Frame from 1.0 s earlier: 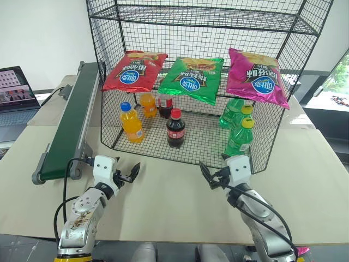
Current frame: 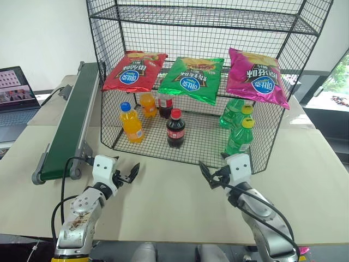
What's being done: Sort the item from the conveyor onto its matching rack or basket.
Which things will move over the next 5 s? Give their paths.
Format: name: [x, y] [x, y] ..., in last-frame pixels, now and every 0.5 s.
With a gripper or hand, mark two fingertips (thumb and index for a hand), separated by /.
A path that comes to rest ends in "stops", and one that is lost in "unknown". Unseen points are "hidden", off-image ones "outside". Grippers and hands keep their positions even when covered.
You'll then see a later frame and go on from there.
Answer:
cola bottle with red cap: [176, 129] [174, 128] [44, 42] [75, 54] [75, 64] [72, 74] [66, 87] [58, 103] [48, 124] [44, 137] [66, 136]
left gripper: [118, 157]/[140, 163] [119, 154]/[140, 161] [119, 153]/[141, 160] [119, 156]/[140, 162] [60, 145]/[89, 145] [11, 140]/[43, 133] [18, 136]/[48, 130] [21, 133]/[51, 128] [24, 136]/[53, 132] [35, 136]/[60, 133] [60, 135]/[83, 135]
right gripper: [198, 160]/[221, 153] [198, 161]/[220, 153] [197, 162]/[219, 154] [196, 159]/[217, 151] [172, 150]/[187, 132] [143, 146]/[150, 119] [137, 150]/[142, 120] [136, 151]/[141, 120] [136, 149]/[140, 118] [138, 149]/[143, 119] [154, 154]/[164, 128]
human hand: outside [168, 115]/[184, 124] [35, 27]/[51, 26] [70, 42]/[86, 39] [4, 49]/[13, 53] outside outside outside [4, 131]/[11, 125] [9, 130]/[17, 123] [11, 126]/[20, 120]

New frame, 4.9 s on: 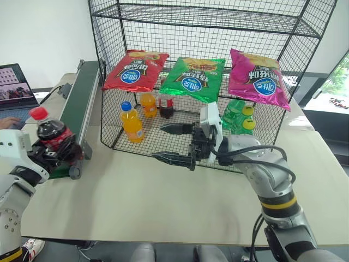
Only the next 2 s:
cola bottle with red cap: [57, 137] [100, 134] [143, 130] [176, 129] [178, 129]
left gripper: [51, 136]/[75, 135] [93, 132]/[114, 134] [134, 129]/[154, 133] [166, 122]/[184, 134] [138, 141]/[156, 152]
right gripper: [152, 154]/[160, 128] [166, 152]/[179, 131] [180, 149]/[199, 134] [192, 147]/[215, 137] [199, 159]/[222, 150]

